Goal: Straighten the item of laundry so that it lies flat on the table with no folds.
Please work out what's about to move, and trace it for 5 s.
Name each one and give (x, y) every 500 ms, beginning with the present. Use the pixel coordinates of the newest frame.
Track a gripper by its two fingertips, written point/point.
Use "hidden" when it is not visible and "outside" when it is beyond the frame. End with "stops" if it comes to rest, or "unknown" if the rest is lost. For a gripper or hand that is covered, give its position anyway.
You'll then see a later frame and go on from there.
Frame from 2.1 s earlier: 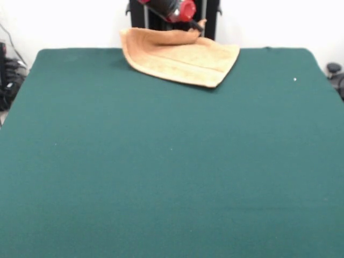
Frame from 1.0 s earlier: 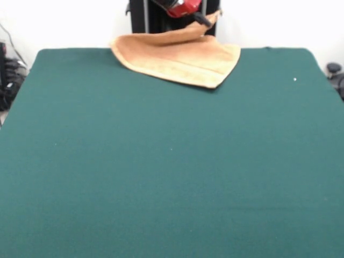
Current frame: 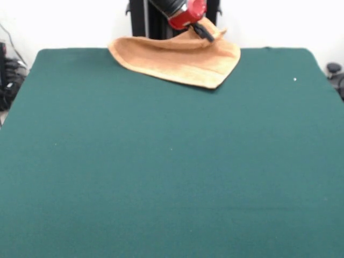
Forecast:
orange towel: (181, 56) (181, 56) (180, 56) (180, 56) (182, 57) (187, 57) (188, 58) (192, 58) (195, 59) (195, 59) (193, 61)
gripper: (213, 40)/(213, 40) (214, 44)/(214, 44) (209, 49)/(209, 49) (208, 50)/(208, 50) (216, 49)/(216, 49) (227, 48)/(227, 48) (229, 48)/(229, 48) (236, 48)/(236, 48) (243, 48)/(243, 48) (241, 54)/(241, 54) (234, 64)/(234, 64)

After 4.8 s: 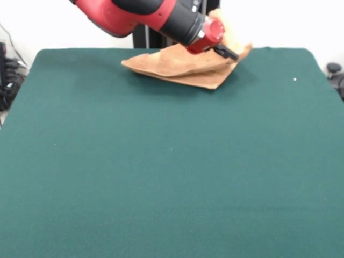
orange towel: (193, 60) (192, 63) (190, 66) (189, 68) (190, 69) (191, 72) (193, 75) stops
gripper: (236, 60)/(236, 60) (224, 82)/(224, 82) (213, 95)/(213, 95) (211, 96)/(211, 96) (213, 100)/(213, 100) (213, 103)/(213, 103) (215, 105)/(215, 105) (216, 106)/(216, 106) (213, 107)/(213, 107) (208, 106)/(208, 106) (212, 105)/(212, 105)

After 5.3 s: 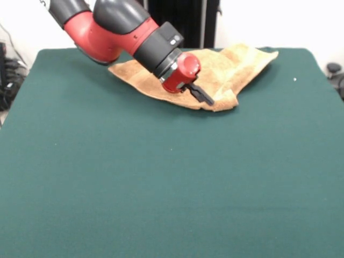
orange towel: (193, 77) (194, 79) (195, 81) (195, 82) (195, 84) (196, 90) (197, 96) (196, 100) (193, 105) (189, 112) (185, 116)
gripper: (213, 104)/(213, 104) (211, 107)/(211, 107) (205, 109)/(205, 109) (205, 109)/(205, 109) (203, 109)/(203, 109) (188, 113)/(188, 113) (175, 114)/(175, 114) (172, 114)/(172, 114) (164, 114)/(164, 114) (151, 111)/(151, 111) (144, 109)/(144, 109)

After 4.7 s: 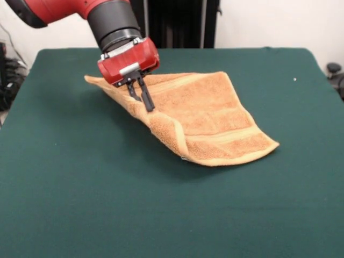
orange towel: (187, 114) (183, 118) (176, 122) (173, 124) (168, 125) (166, 127) (166, 126) (165, 127) (157, 135) (148, 136) (138, 148)
gripper: (149, 110)/(149, 110) (142, 109)/(142, 109) (133, 108)/(133, 108) (128, 106)/(128, 106) (122, 117)/(122, 117) (137, 121)/(137, 121) (132, 120)/(132, 120) (122, 116)/(122, 116) (108, 102)/(108, 102) (110, 90)/(110, 90) (103, 113)/(103, 113)

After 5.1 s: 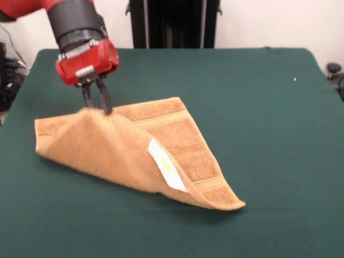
orange towel: (135, 150) (136, 156) (136, 156) (136, 156) (145, 164) stops
gripper: (109, 114)/(102, 117) (134, 116)/(118, 123) (144, 117)/(128, 125) (173, 128)/(156, 135) (197, 149)/(176, 153) (192, 150)/(169, 147) (158, 147)/(137, 142) (133, 157)/(113, 151) (140, 162)/(118, 154) (152, 154)/(129, 146) (133, 160)/(110, 154)

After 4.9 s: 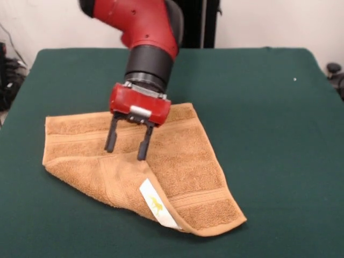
orange towel: (145, 164) (145, 165) (145, 165) (145, 168) (145, 168) (145, 168) (137, 169) (128, 169) (124, 170) (121, 171) (118, 174)
gripper: (133, 160)/(110, 154) (138, 178)/(116, 177) (138, 180)/(116, 183) (142, 202)/(116, 201) (199, 204)/(175, 200) (200, 199)/(179, 194) (177, 200)/(155, 196) (157, 198)/(135, 194) (156, 200)/(133, 198) (149, 206)/(125, 206) (145, 213)/(120, 213)

